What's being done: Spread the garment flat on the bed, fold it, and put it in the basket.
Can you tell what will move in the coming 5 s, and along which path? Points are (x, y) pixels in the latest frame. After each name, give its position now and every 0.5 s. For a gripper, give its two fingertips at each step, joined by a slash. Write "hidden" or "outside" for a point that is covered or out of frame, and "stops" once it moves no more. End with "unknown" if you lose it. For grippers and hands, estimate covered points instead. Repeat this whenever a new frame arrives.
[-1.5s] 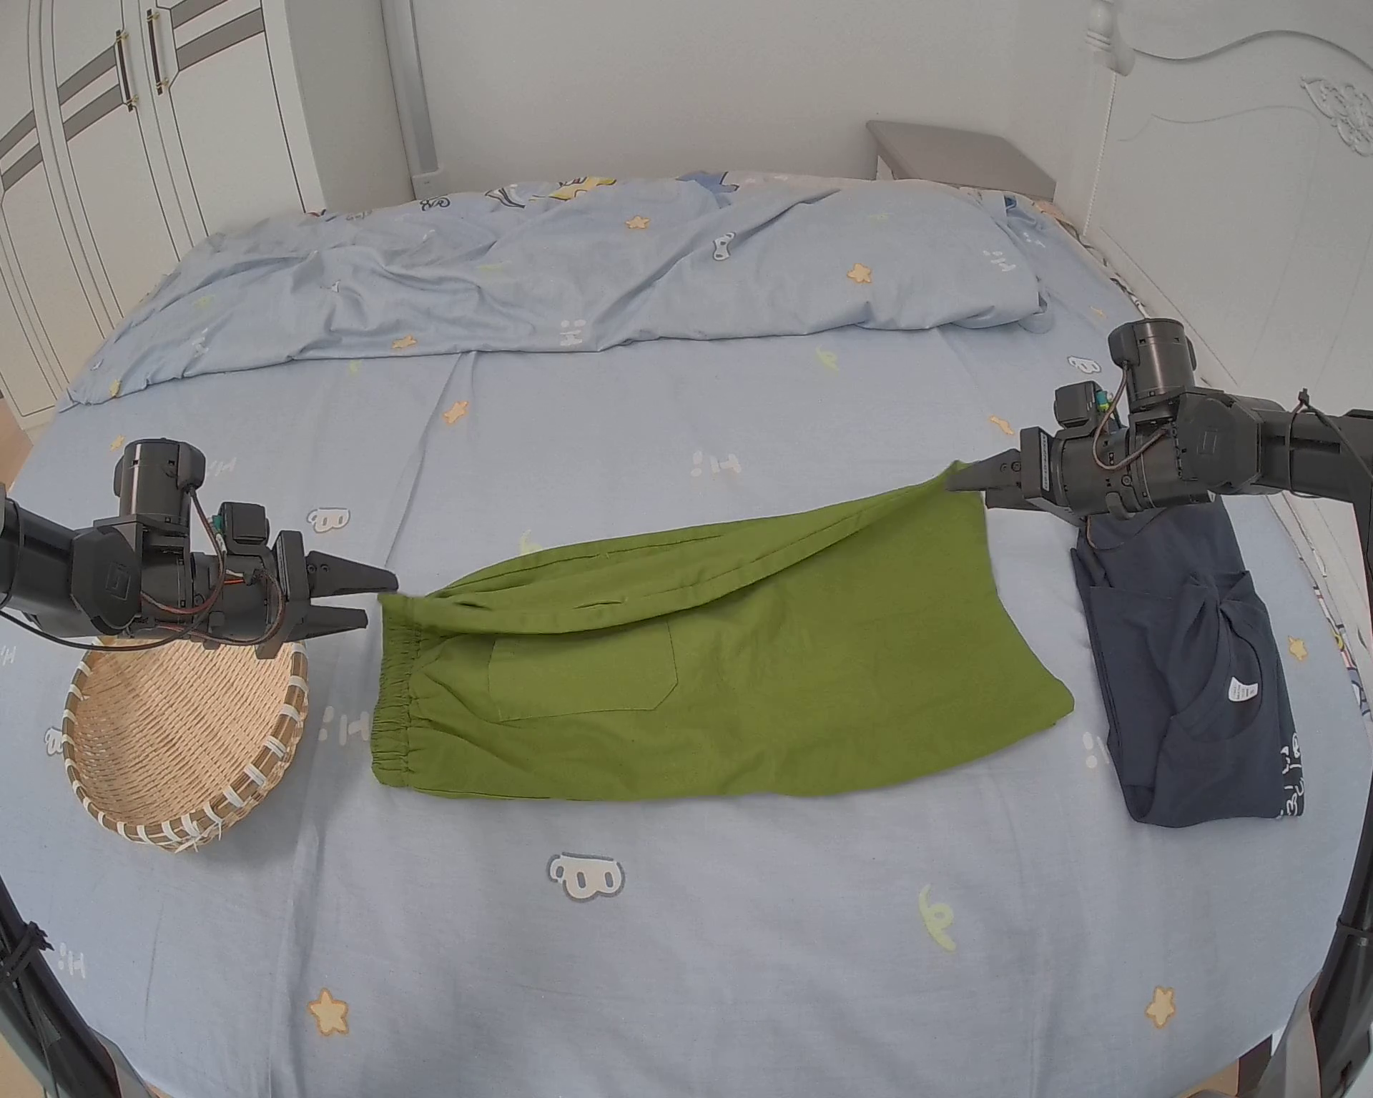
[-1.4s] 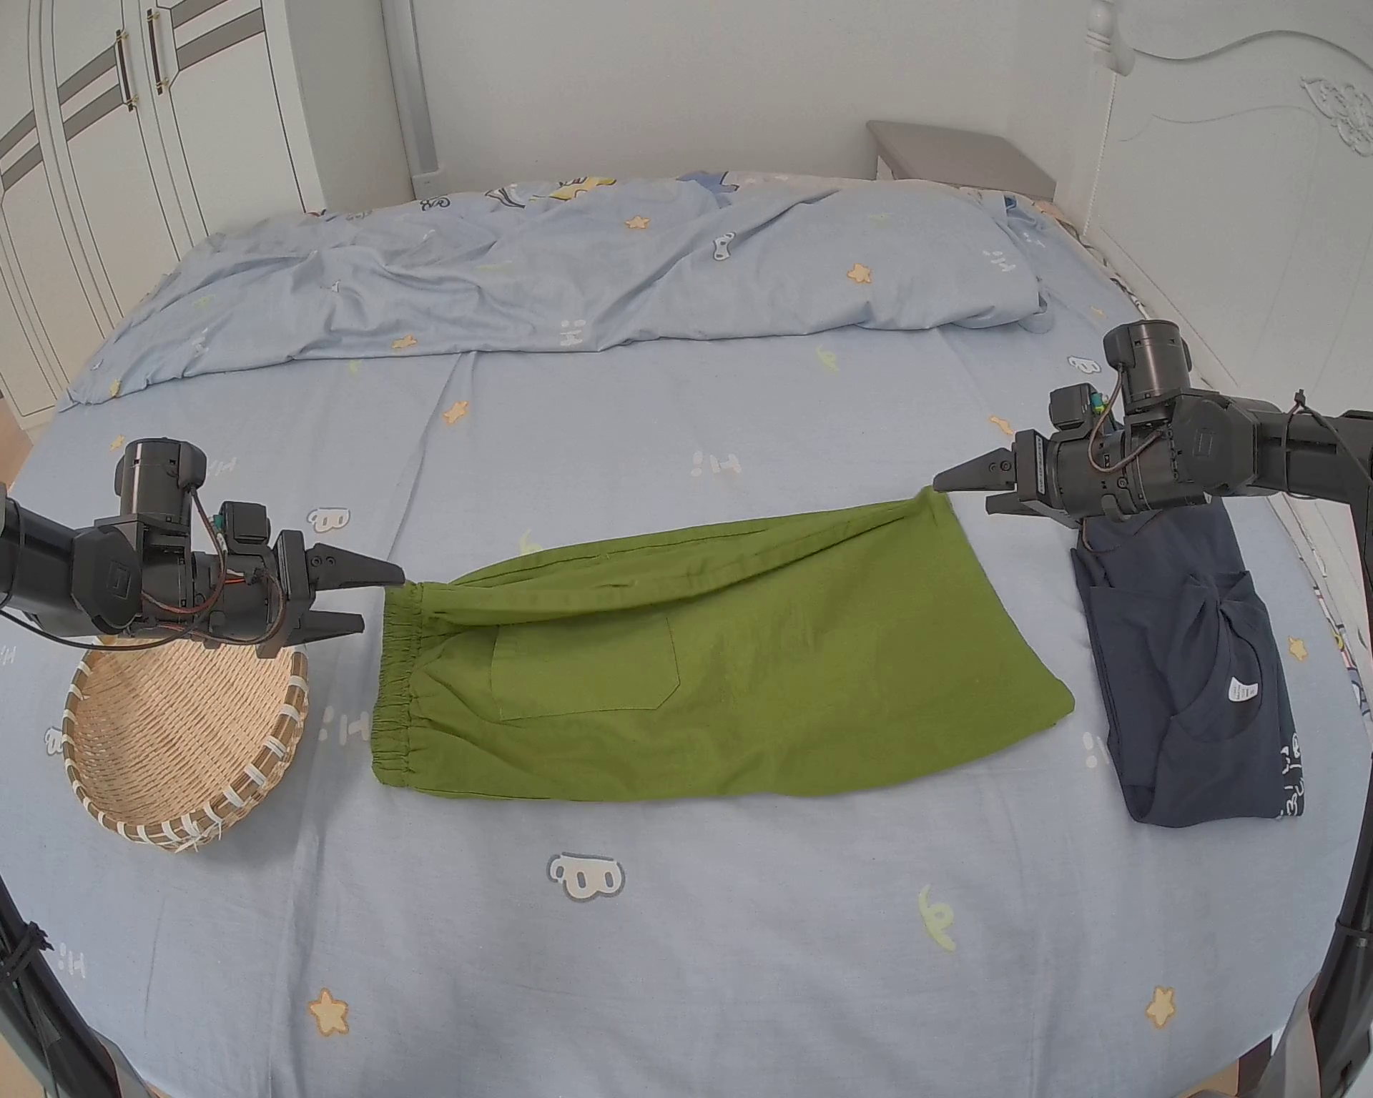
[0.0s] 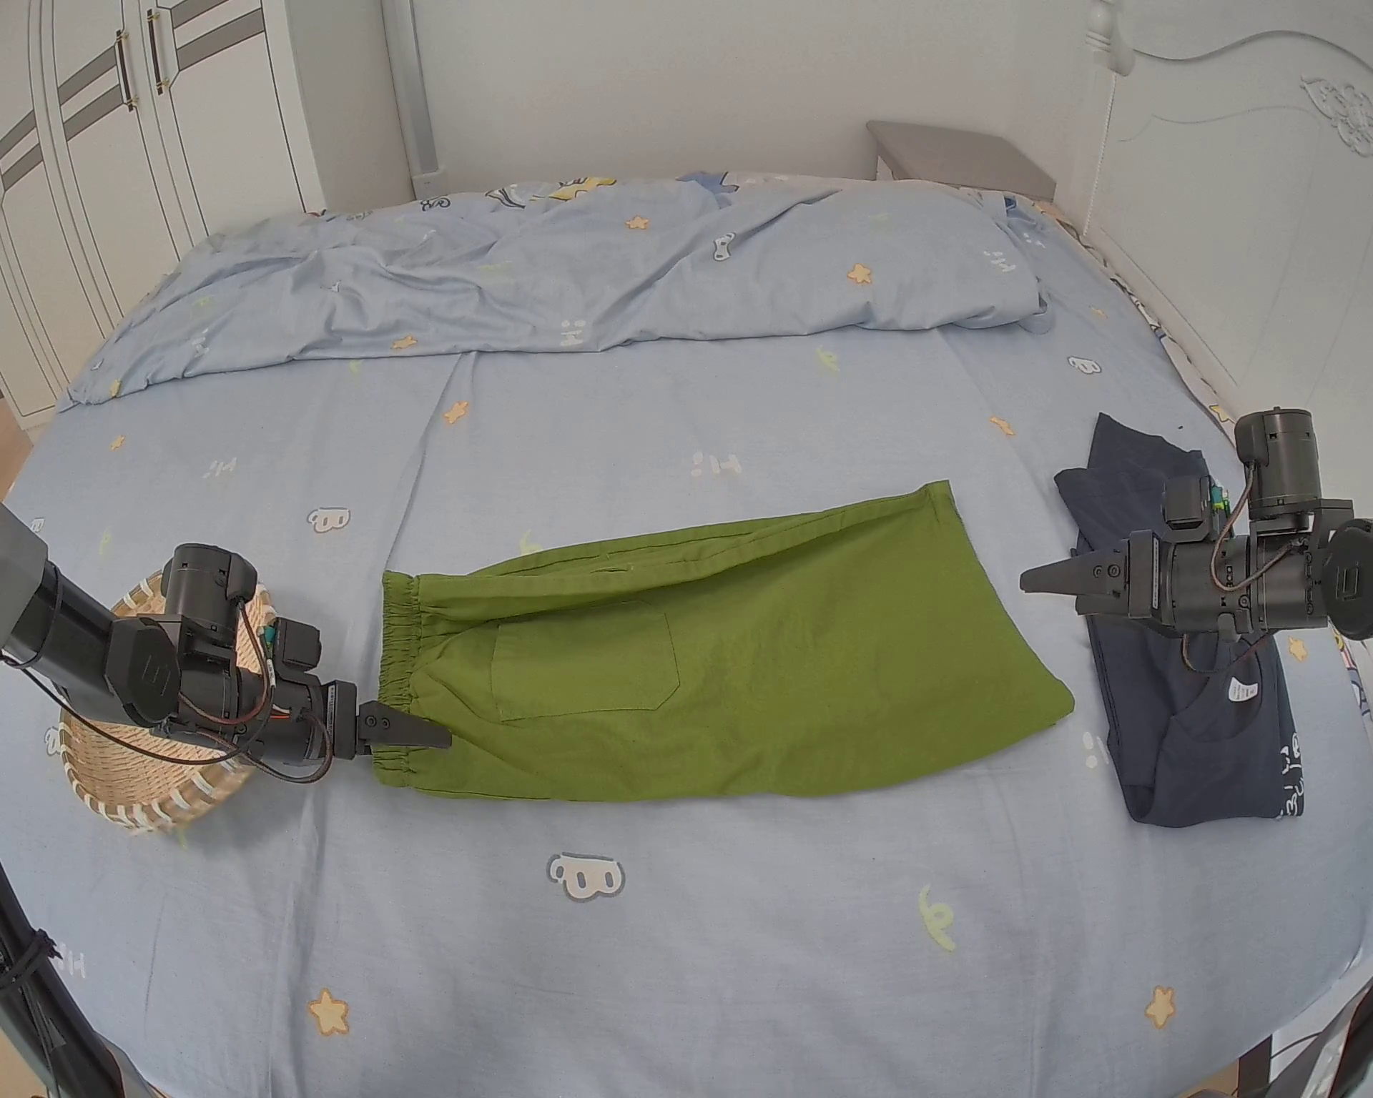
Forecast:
green shorts: (725, 658) (725, 658) (725, 658) (724, 658) (717, 653) (711, 649) (710, 648) (710, 648) (711, 699) (712, 763) (705, 846)
robot's left gripper: (381, 740)/(441, 731) (387, 727)/(448, 714) (400, 714)/(452, 687) (420, 711)/(440, 697) (422, 684)/(429, 677) (413, 668)/(420, 660) (412, 666)/(419, 658) (412, 665)/(419, 657) (412, 665)/(418, 658) (393, 709)/(400, 702) (360, 861)/(367, 858)
robot's right gripper: (1019, 583)/(1071, 603) (1020, 585)/(1073, 604) (1023, 581)/(1075, 600) (1023, 579)/(1076, 599) (1028, 583)/(1081, 606) (1003, 643)/(1057, 668) (983, 677)/(1029, 708) (975, 686)/(1018, 723) (1002, 700)/(1006, 704) (1029, 758)/(1033, 762) (1060, 952)/(1064, 952)

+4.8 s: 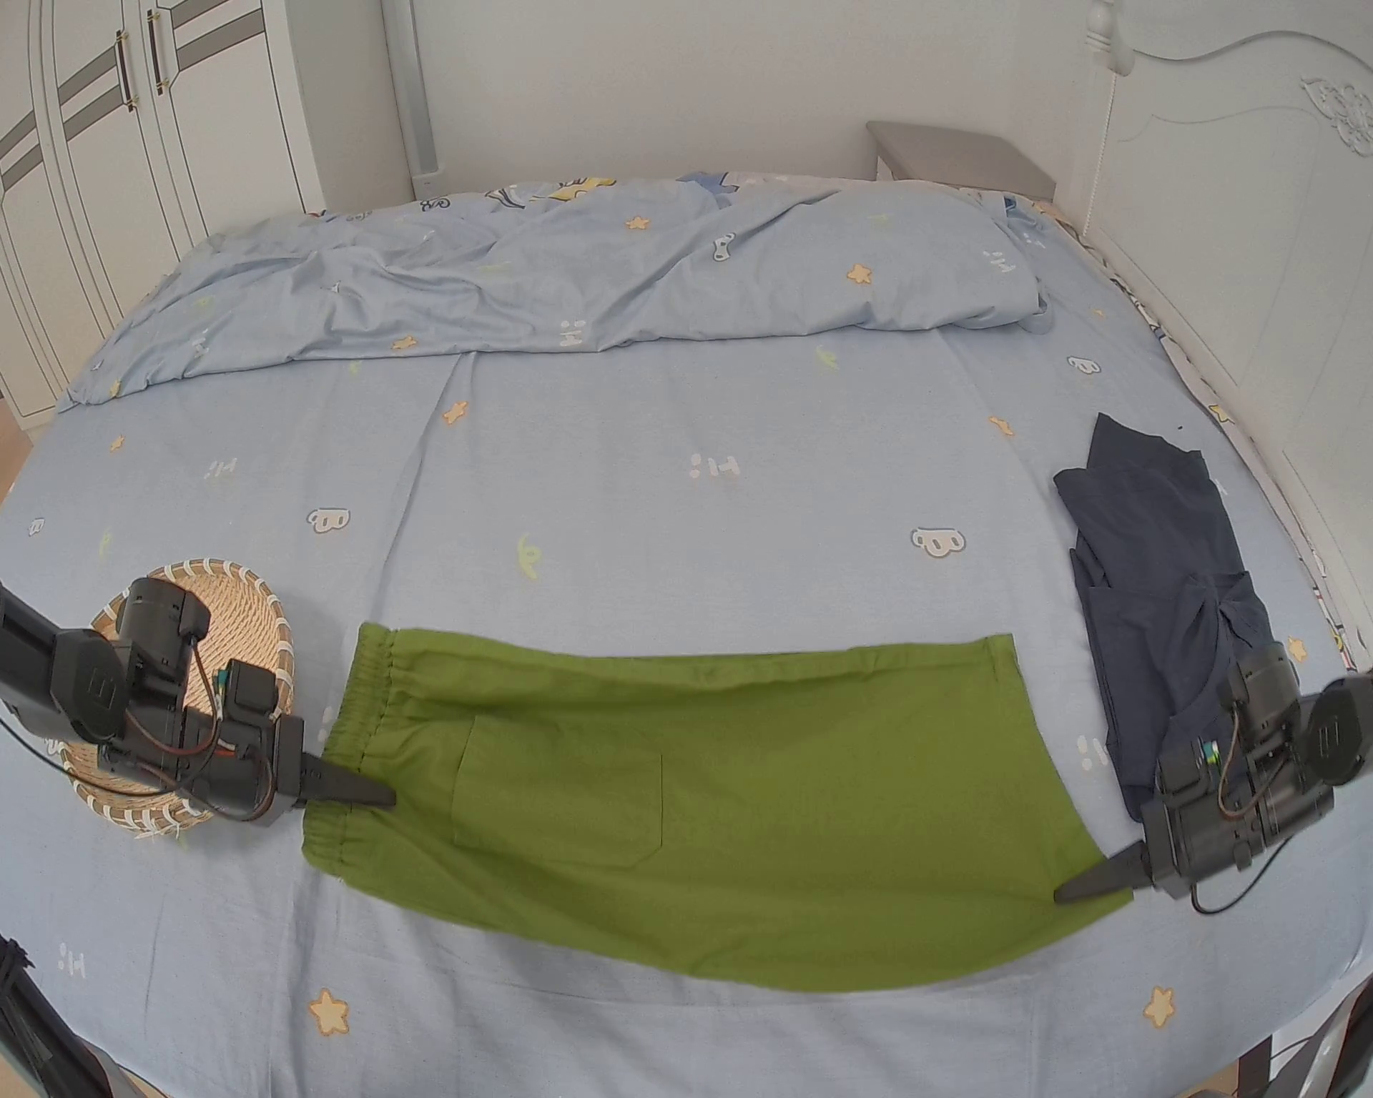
green shorts: (712, 802) (692, 904) (653, 897) (614, 890) (666, 874) (734, 862) (766, 890) (790, 909) stops
robot's left gripper: (376, 792)/(383, 787) (348, 898)/(355, 897) (303, 881)/(311, 878) (247, 824)/(257, 821) (344, 816)/(360, 821) (593, 802)/(620, 812) (819, 909)/(848, 923) (851, 918)/(965, 971) (819, 884)/(990, 913) (595, 833)/(705, 818) (573, 892)/(661, 876)
robot's right gripper: (1054, 890)/(1059, 892) (1052, 995)/(1062, 992) (1053, 946)/(1092, 933) (1117, 782)/(1150, 770) (1137, 772)/(1169, 752) (1139, 774)/(1174, 753) (1129, 781)/(1167, 761) stops

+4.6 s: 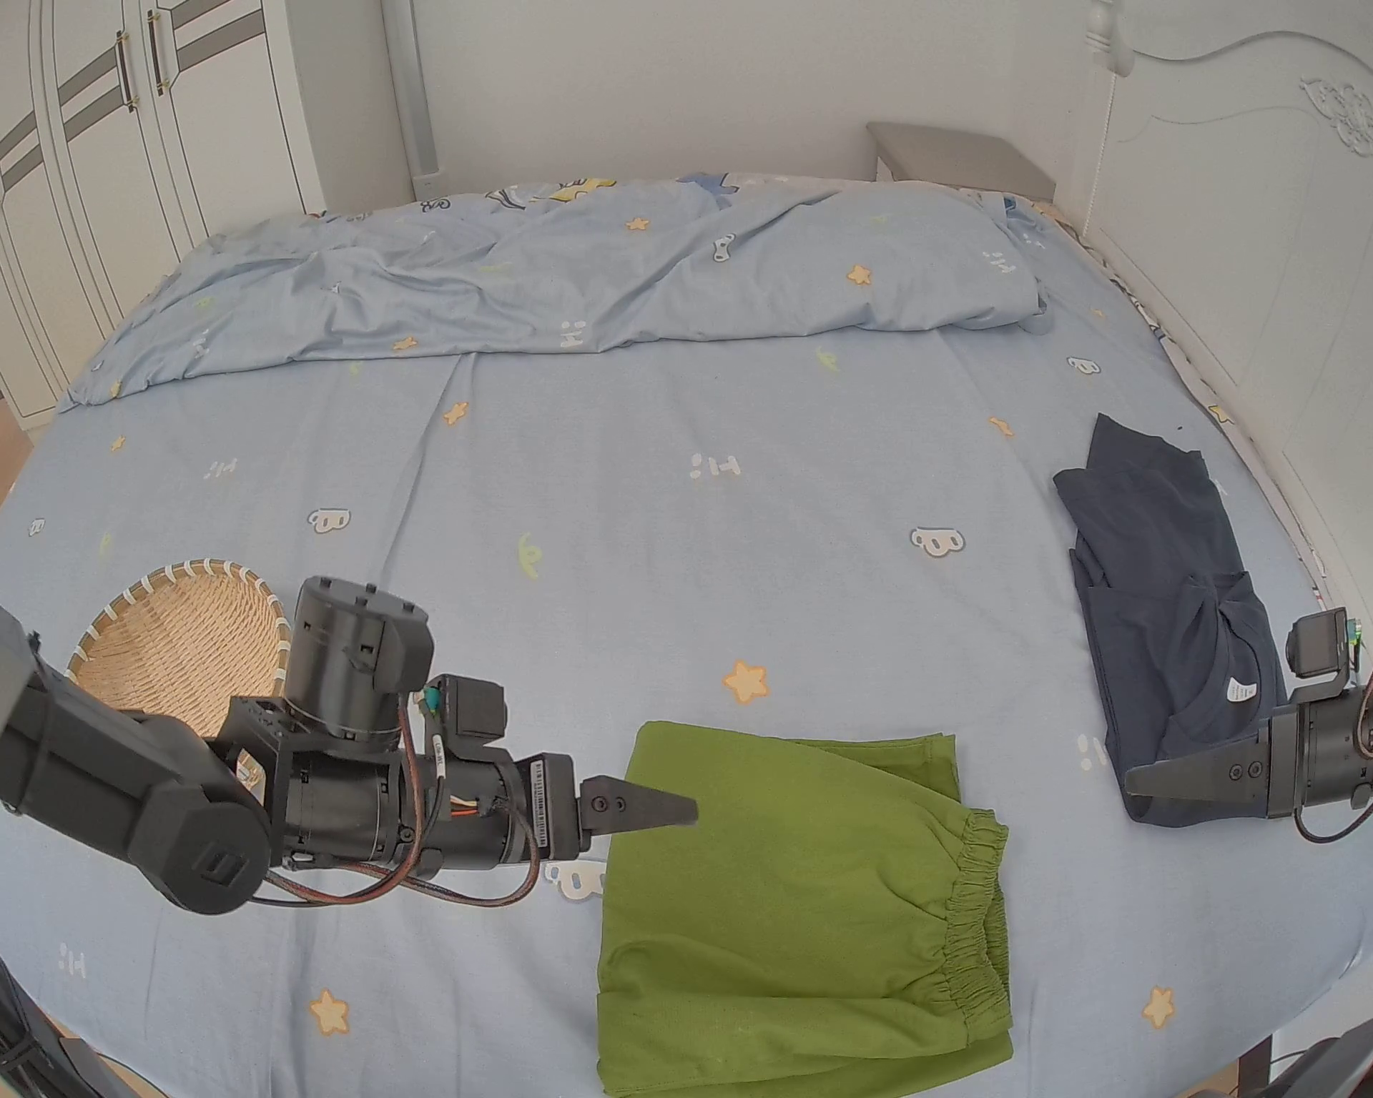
green shorts: (798, 911) (798, 911) (798, 911) (804, 914) (695, 896) (574, 803) (528, 771) (541, 773) (560, 772) (501, 620) (419, 609)
round wicker basket: (176, 697) (176, 697) (176, 697) (176, 697) (176, 697) (174, 697) (209, 705) (276, 717) (350, 729) stops
robot's left gripper: (585, 821)/(684, 804) (582, 901)/(671, 887) (646, 941)/(740, 940) (699, 934)/(711, 932) (607, 893)/(615, 890) (495, 706)/(501, 702) (486, 700)/(493, 696) (521, 737)/(529, 733) (536, 691)/(543, 687) (446, 497)/(453, 493) (338, 501)/(342, 496)
robot's right gripper: (1125, 782)/(1163, 763) (1124, 782)/(1162, 763) (1122, 784)/(1161, 766) (1122, 784)/(1160, 766) (1124, 727)/(1161, 713) (1095, 738)/(1133, 721) (1096, 734)/(1135, 718) (1095, 733)/(1134, 719) (1100, 729)/(1138, 715) (1104, 727)/(1141, 714) (1112, 722)/(1148, 708)

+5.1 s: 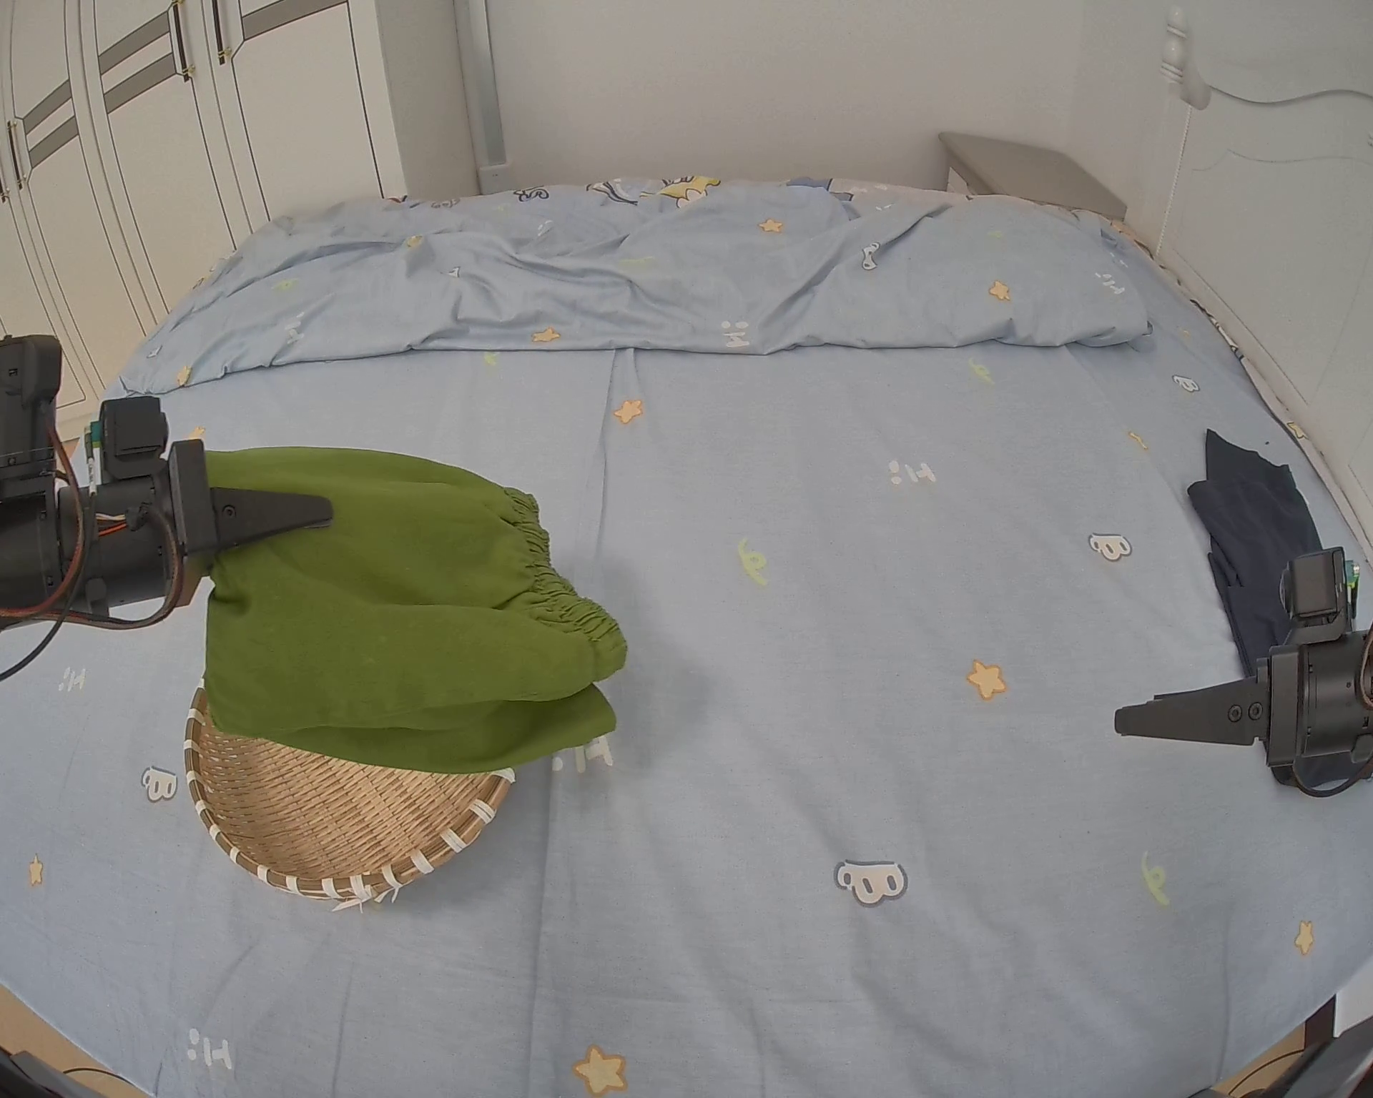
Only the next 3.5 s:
green shorts: (401, 613) (369, 688) (386, 727) stops
robot's left gripper: (314, 502)/(319, 497) (276, 624)/(280, 619) (300, 715)/(306, 710) (327, 735)/(345, 721) (258, 708)/(335, 650) (149, 737)/(233, 702) (66, 901)/(130, 915) (64, 919)/(164, 984)
robot's right gripper: (1115, 721)/(1149, 706) (1119, 727)/(1152, 709) (1119, 731)/(1152, 712) (1116, 735)/(1149, 715) (1121, 773)/(1155, 747) (1200, 964)/(1235, 887) (1233, 1023)/(1278, 943) (1321, 880)/outside

